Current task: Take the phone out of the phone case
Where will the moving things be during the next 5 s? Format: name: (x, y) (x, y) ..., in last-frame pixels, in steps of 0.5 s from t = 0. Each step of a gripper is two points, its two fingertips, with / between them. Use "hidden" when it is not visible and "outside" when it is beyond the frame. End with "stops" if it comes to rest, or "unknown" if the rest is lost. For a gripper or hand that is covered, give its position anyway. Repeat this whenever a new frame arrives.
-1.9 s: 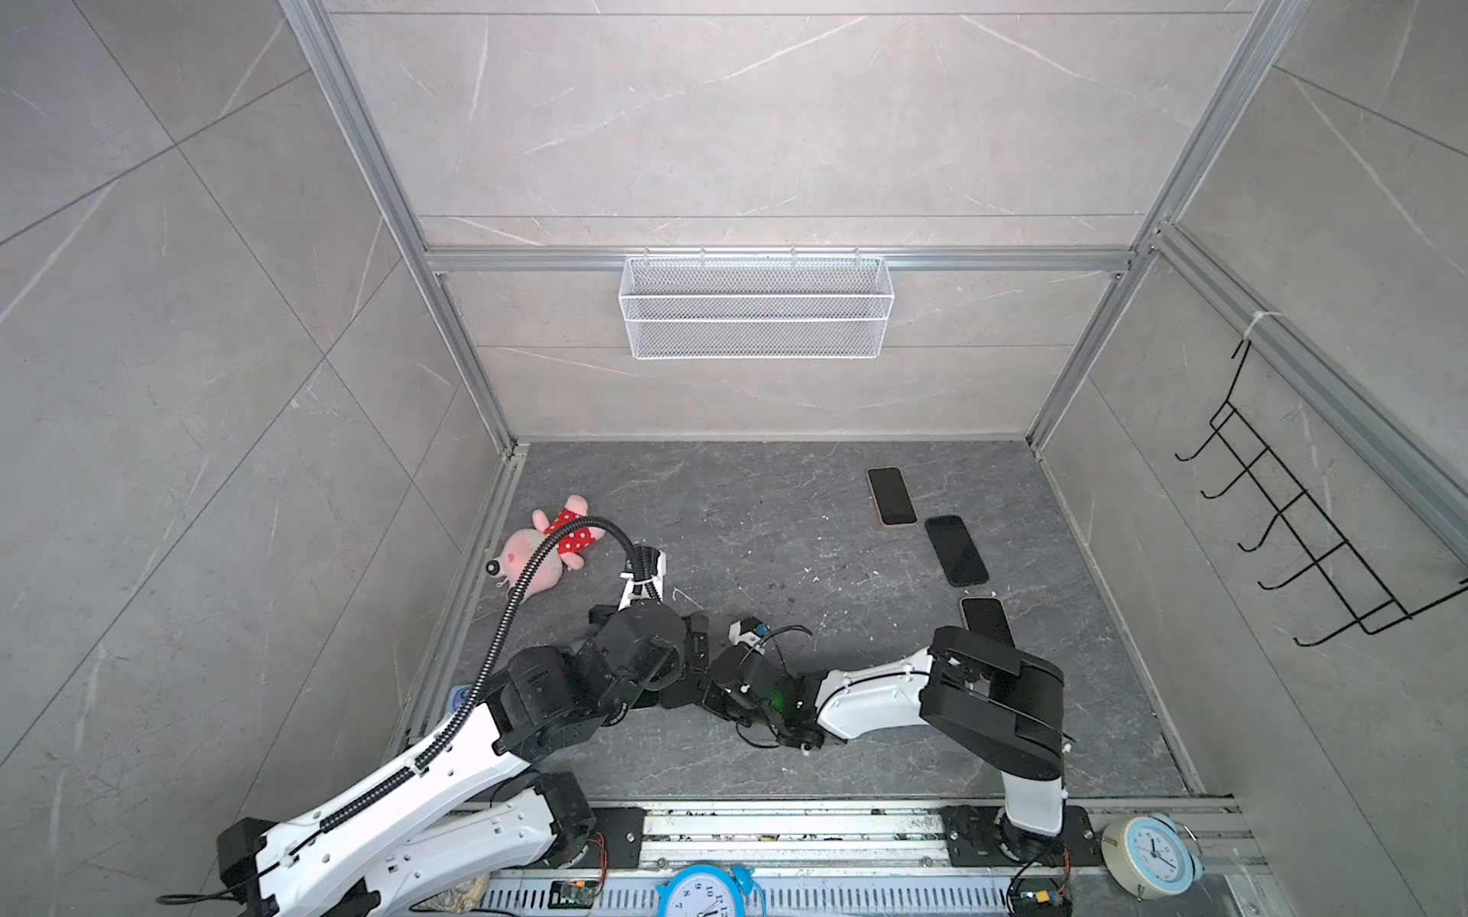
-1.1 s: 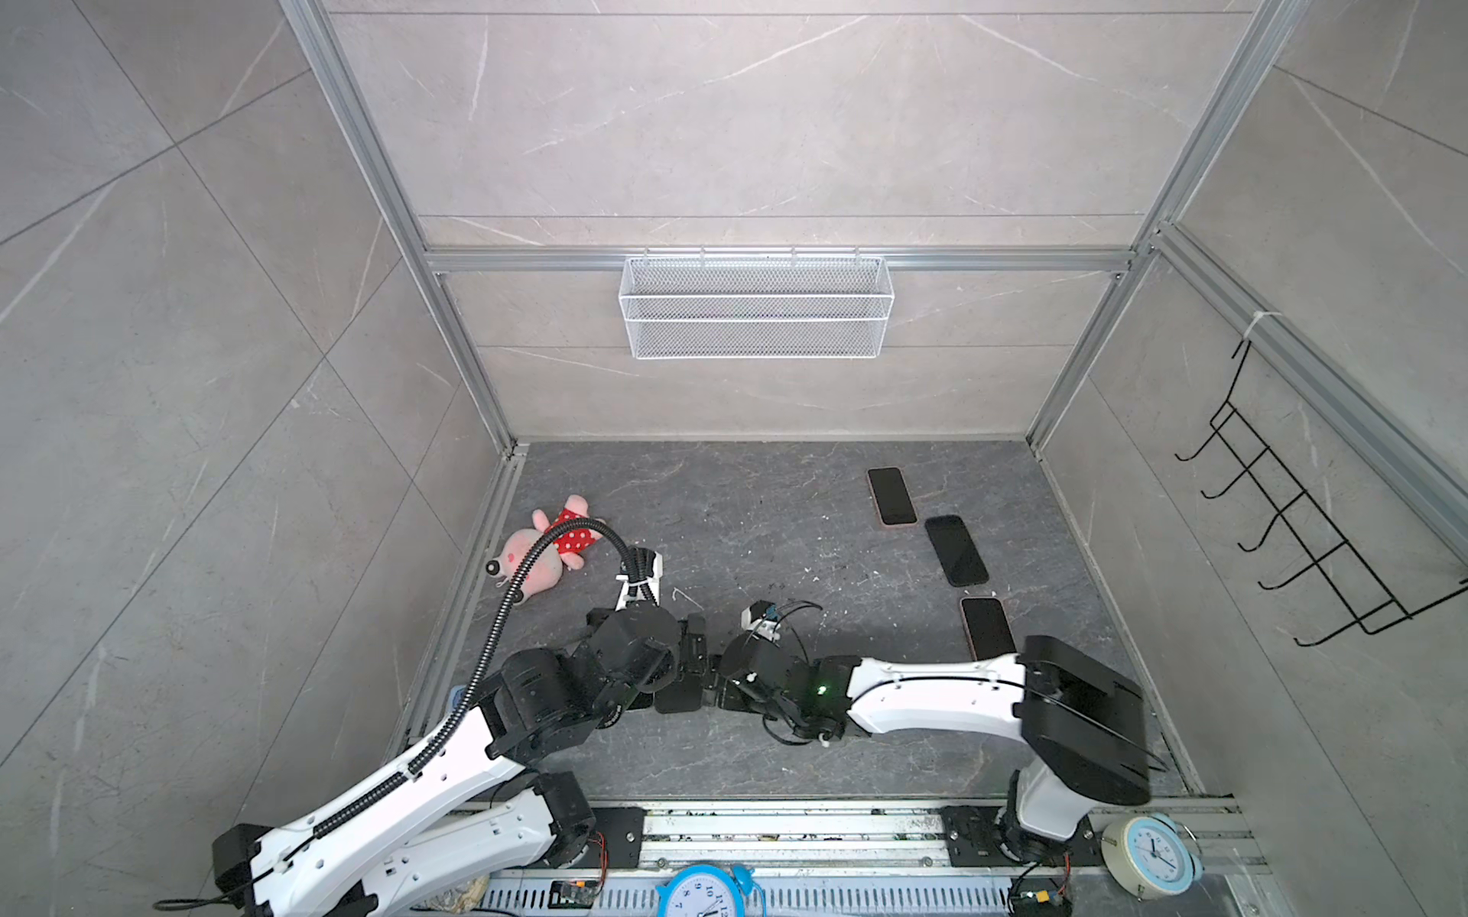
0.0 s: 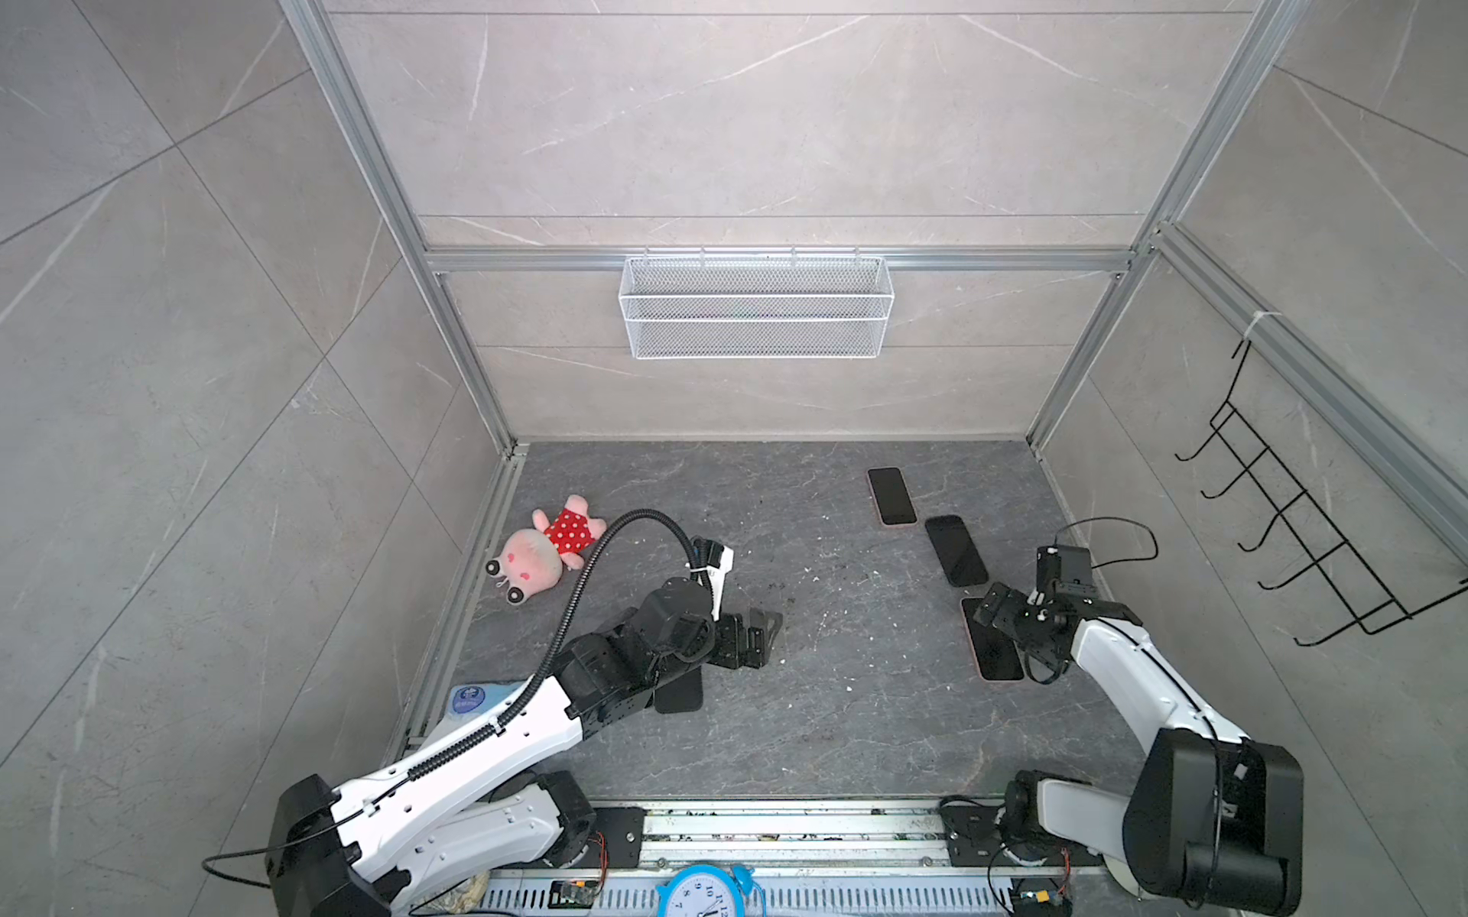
black smartphone: (991, 637) (991, 637) (986, 639) (974, 643) (966, 644) (954, 642) (951, 641) (943, 640) (931, 640) (878, 645) (820, 650)
pink phone case: (991, 637) (991, 637) (986, 639) (974, 643) (966, 644) (954, 642) (951, 641) (943, 640) (931, 640) (878, 645) (820, 650)
robot's left gripper: (721, 608)/(779, 619) (715, 608)/(771, 614) (717, 608)/(773, 615) (714, 612)/(768, 618) (711, 610)/(766, 616) (709, 613)/(763, 619) (709, 614)/(763, 620) (708, 615)/(761, 620) (724, 617)/(774, 618) (748, 625)/(793, 616) (765, 633)/(801, 613)
robot's right gripper: (983, 611)/(1035, 645) (974, 605)/(1018, 642) (971, 601)/(1012, 637) (958, 595)/(994, 628) (956, 620)/(995, 652) (926, 635)/(976, 665) (917, 652)/(970, 669) (920, 655)/(964, 669) (909, 660)/(954, 670) (858, 663)/(900, 664) (804, 681)/(841, 671)

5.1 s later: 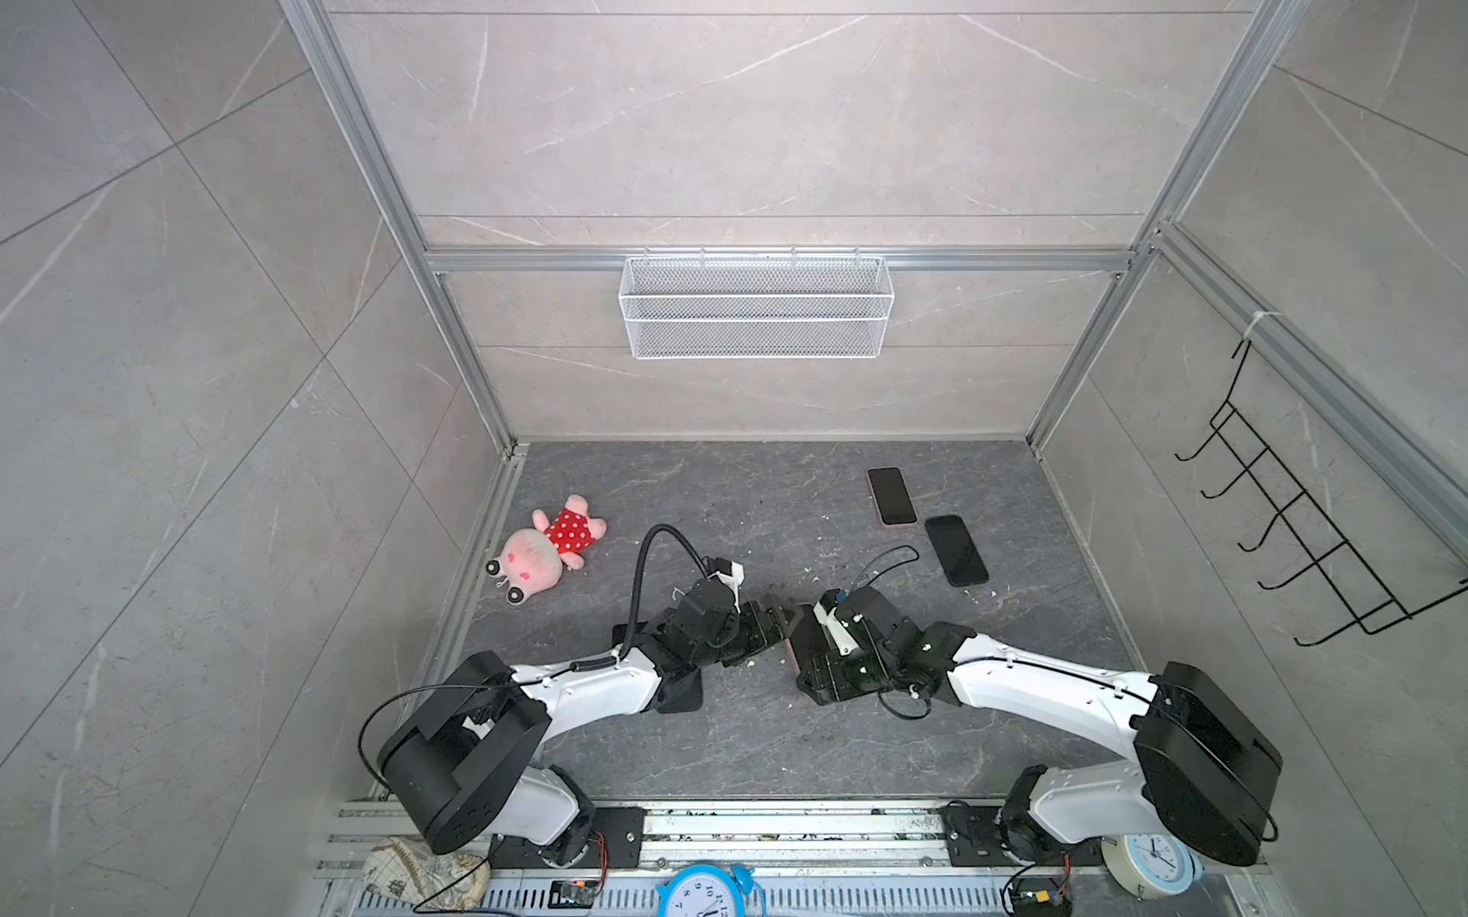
black smartphone: (812, 651) (805, 649) (796, 644) (766, 607) (745, 570) (745, 558) (743, 555) (739, 551) (737, 554) (742, 547) (753, 557)
pink phone case: (812, 651) (805, 649) (796, 644) (765, 607) (745, 570) (745, 558) (743, 555) (739, 551) (737, 554) (742, 547) (753, 559)
robot's left gripper: (767, 632)/(801, 613) (780, 626)/(793, 616) (782, 626)/(786, 623) (724, 568)/(727, 566) (717, 549)/(719, 546) (713, 540)/(714, 538) (711, 542)/(712, 540) (709, 542)/(709, 539) (706, 544)/(706, 541) (714, 542)/(714, 538) (721, 541)/(721, 537)
robot's right gripper: (800, 683)/(837, 673) (792, 686)/(828, 675) (789, 684)/(824, 674) (783, 636)/(811, 627) (765, 630)/(776, 626) (758, 620)/(764, 619) (758, 610)/(761, 610) (757, 604)/(758, 605) (754, 605)/(755, 605) (761, 598)/(765, 594) (777, 595)/(778, 595)

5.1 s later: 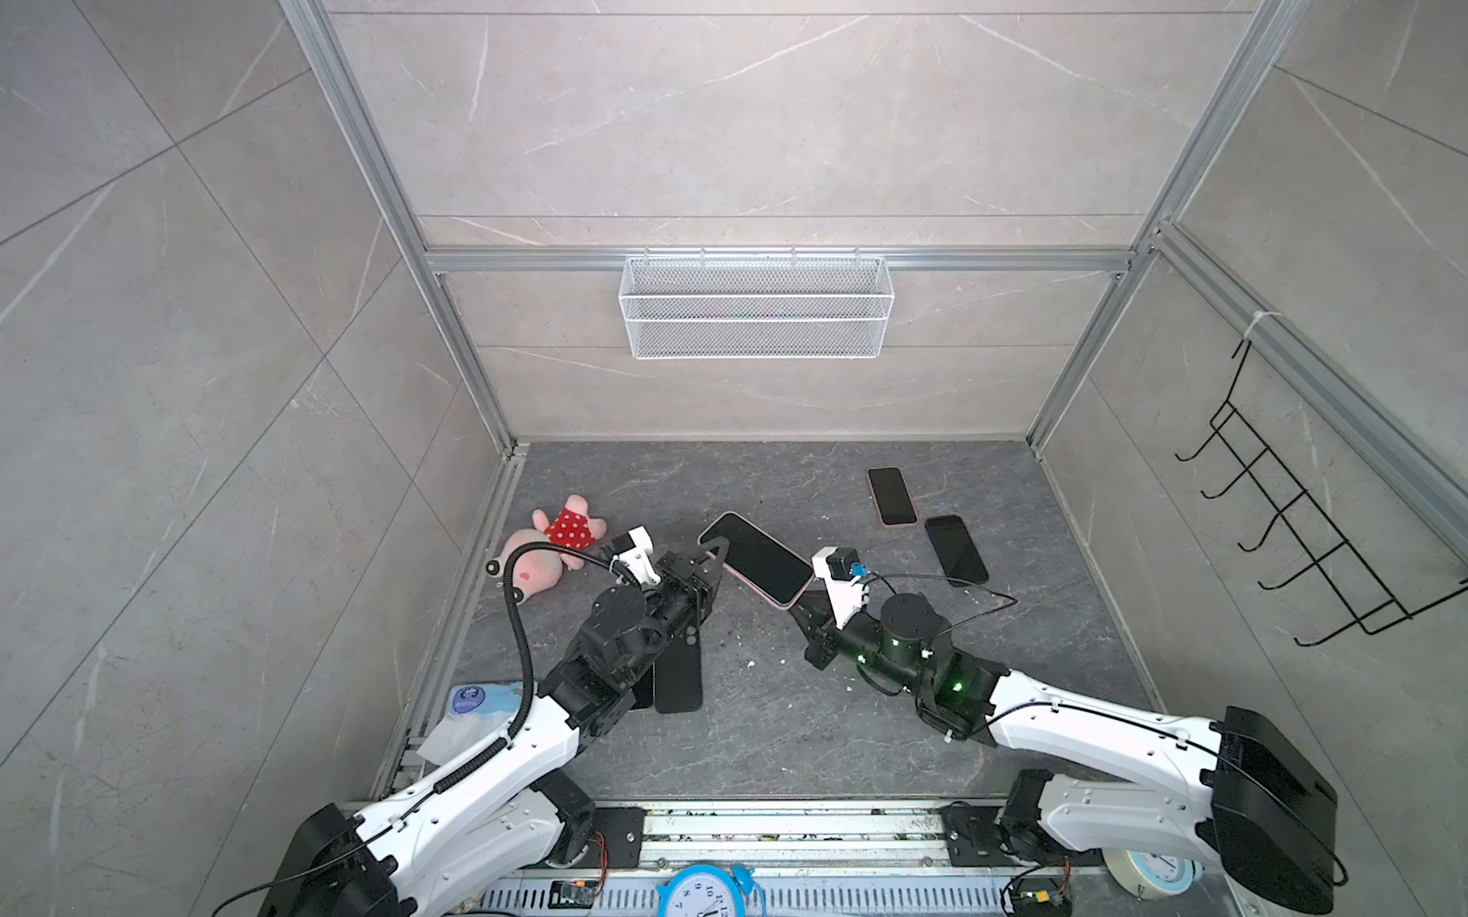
black smartphone: (755, 559) (742, 543) (762, 569) (766, 585) (768, 587) (768, 584) (768, 582) (768, 582) (769, 577) (764, 568) (765, 558)
robot's left gripper: (724, 544)/(724, 539) (711, 516)/(712, 512) (753, 538)/(755, 540) (759, 551)/(760, 555) (760, 553)/(761, 557) (760, 550)/(761, 555) (761, 549)/(762, 553) (762, 548)/(763, 553) (770, 542)/(770, 545) (773, 525)/(774, 526) (759, 509)/(760, 509)
robot's right gripper: (780, 596)/(781, 595) (803, 633)/(829, 607) (805, 651)/(824, 611) (790, 668)/(800, 631) (786, 643)/(793, 619) (784, 651)/(789, 630) (784, 646)/(788, 631) (785, 643)/(786, 635) (780, 644)/(781, 634) (772, 628)/(772, 627) (815, 612)/(831, 586)

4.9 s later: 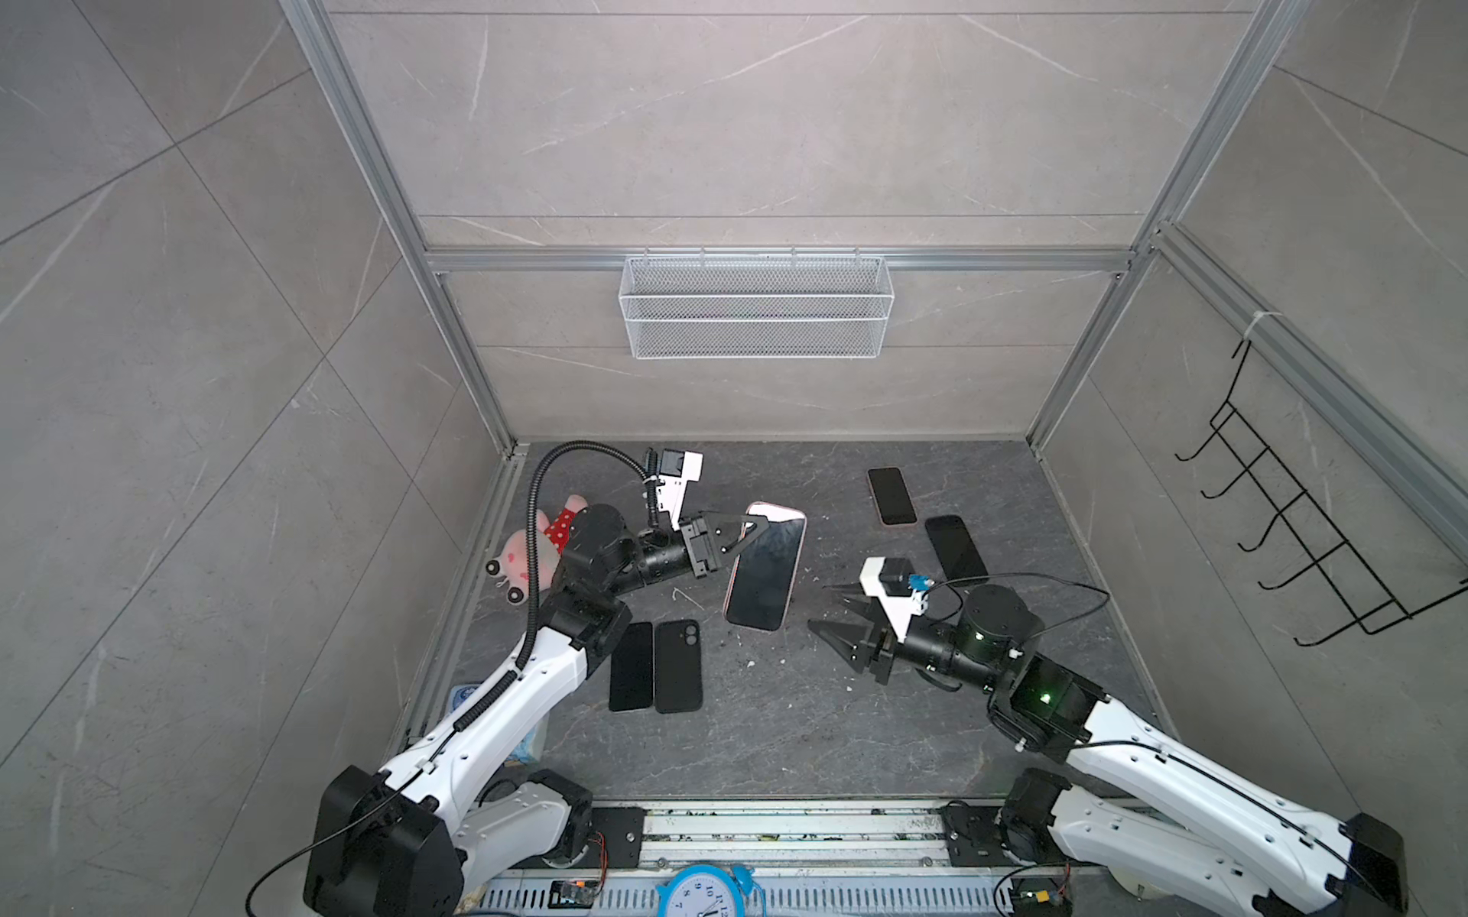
black smartphone: (766, 566) (762, 536) (759, 532) (757, 534) (757, 534) (758, 535) (760, 537) (761, 538) (762, 537) (762, 538) (769, 552)
pink phone case: (766, 566) (762, 536) (759, 532) (757, 534) (757, 534) (758, 535) (760, 537) (761, 538) (762, 537) (762, 538) (769, 553)
robot's left gripper: (765, 521)/(766, 521) (749, 494)/(749, 493) (745, 489)/(745, 488) (744, 491)/(744, 490) (742, 489)/(742, 488) (742, 492)/(742, 490) (746, 495)/(746, 493) (747, 495)/(747, 493) (748, 495)/(748, 494) (748, 494)/(748, 493) (753, 505)/(753, 504)
robot's right gripper: (808, 622)/(822, 591) (796, 605)/(809, 593) (790, 594)/(799, 586) (791, 592)/(799, 585) (789, 588)/(797, 582) (793, 591)/(800, 586) (795, 594)/(802, 589) (801, 599)/(805, 592) (795, 598)/(799, 593) stops

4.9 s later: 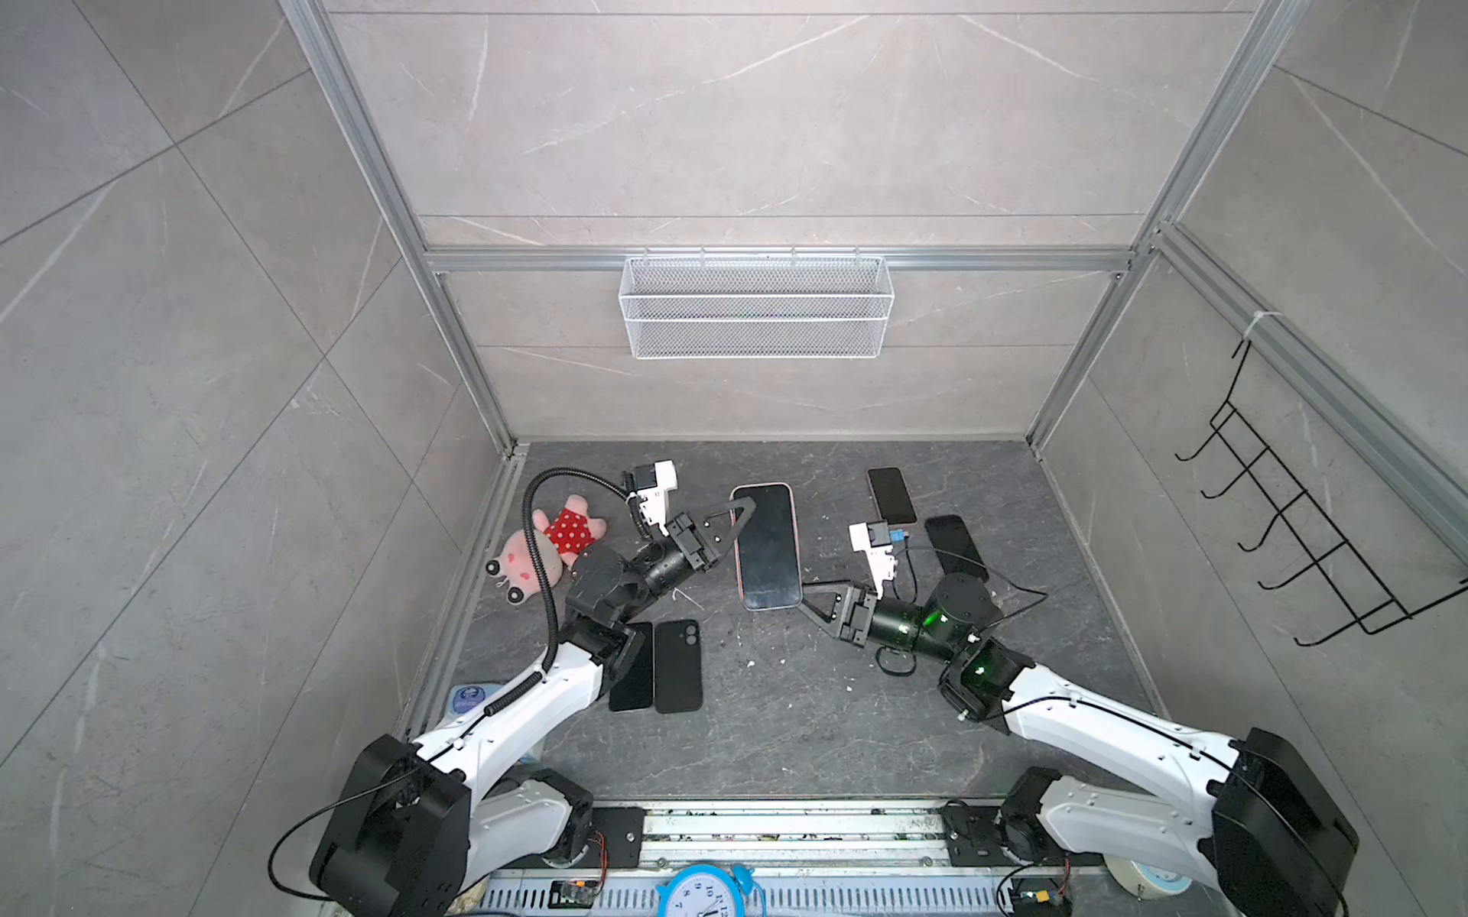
black smartphone: (766, 546) (778, 570) (787, 597) (792, 623) (794, 630) (784, 644) (768, 656) (748, 666) stops
pink phone case: (766, 546) (778, 573) (788, 601) (794, 625) (797, 632) (798, 644) (788, 652) (800, 653) (821, 651) stops
robot's left gripper: (753, 504)/(753, 503) (750, 527)/(753, 519) (738, 589)/(763, 582) (792, 647)/(832, 675) (778, 639)/(809, 665) (785, 642)/(797, 652) (782, 651)/(786, 655) (770, 648)/(775, 653) (738, 662)/(742, 667) (744, 675)/(745, 680) (746, 679)/(749, 695)
robot's right gripper: (786, 593)/(789, 591) (794, 600)/(795, 600) (810, 640)/(812, 641) (809, 650)/(811, 652) (810, 654)/(812, 656) (804, 656)/(806, 658) (803, 665)/(805, 667) (817, 681)/(820, 683) (844, 679)/(848, 681) stops

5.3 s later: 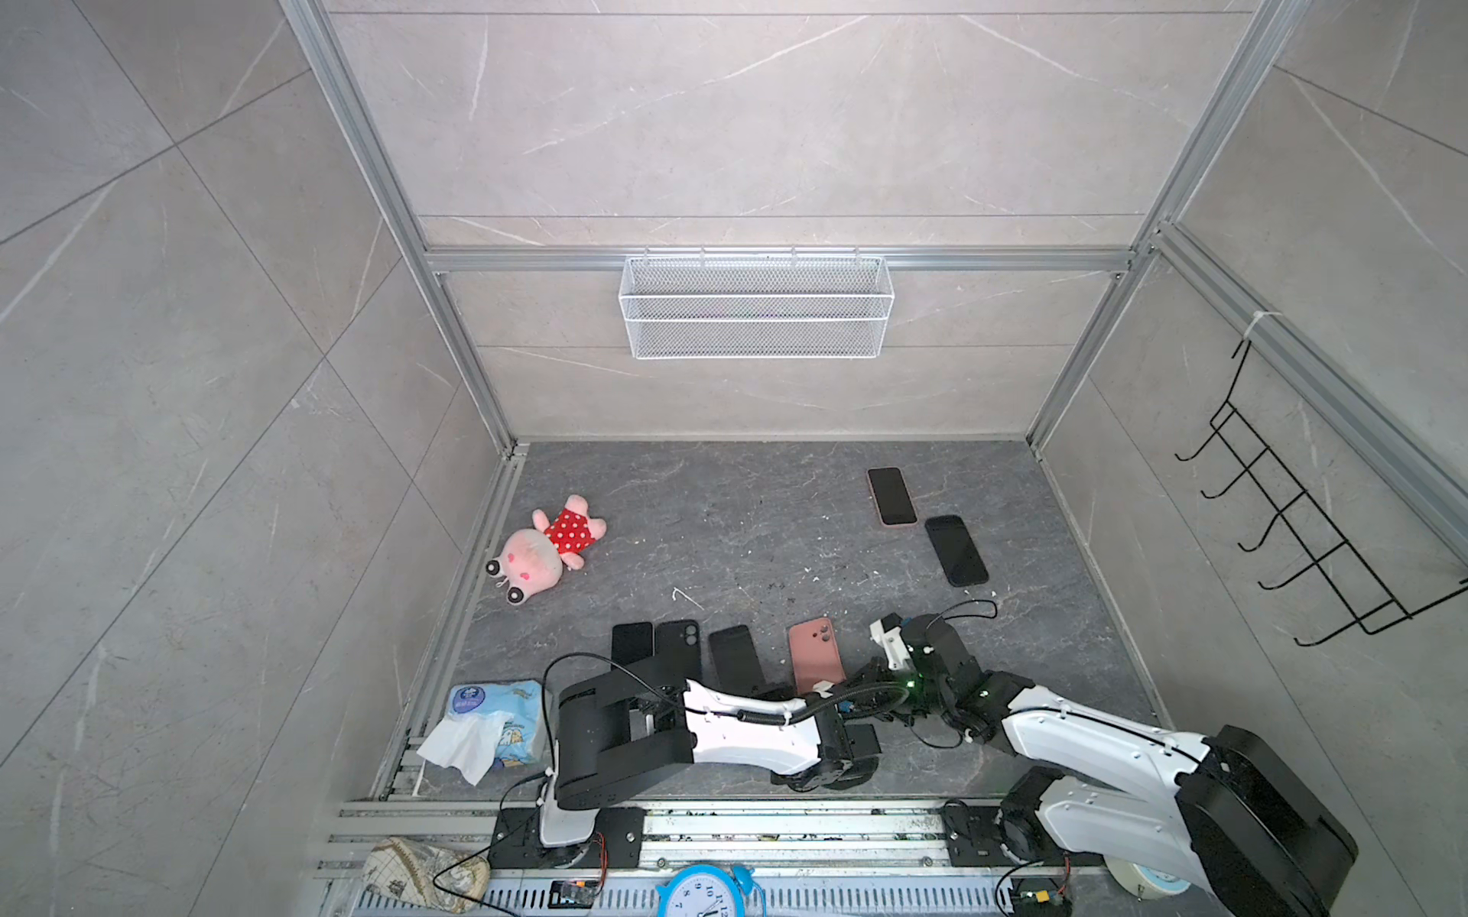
black smartphone: (739, 669) (734, 660) (732, 660) (726, 660) (717, 660) (704, 660) stops
pink phone case: (817, 660) (807, 665) (798, 663) (779, 661) (763, 658) (748, 656) stops
robot's left gripper: (749, 685)/(752, 703) (738, 679)/(742, 708) (698, 644)/(738, 678) (659, 641)/(719, 662) (660, 635)/(722, 653) (671, 633)/(734, 651) (673, 633)/(739, 651) (714, 624)/(776, 636) (728, 608)/(787, 622) stops
robot's right gripper: (836, 692)/(839, 694) (829, 696)/(832, 698) (814, 702)/(818, 704) (796, 690)/(800, 691) (769, 694)/(773, 696) (761, 687)/(767, 689) (765, 678)/(813, 684) (913, 591)/(974, 601) (936, 560)/(990, 564) (939, 554)/(989, 561) (932, 551)/(979, 559)

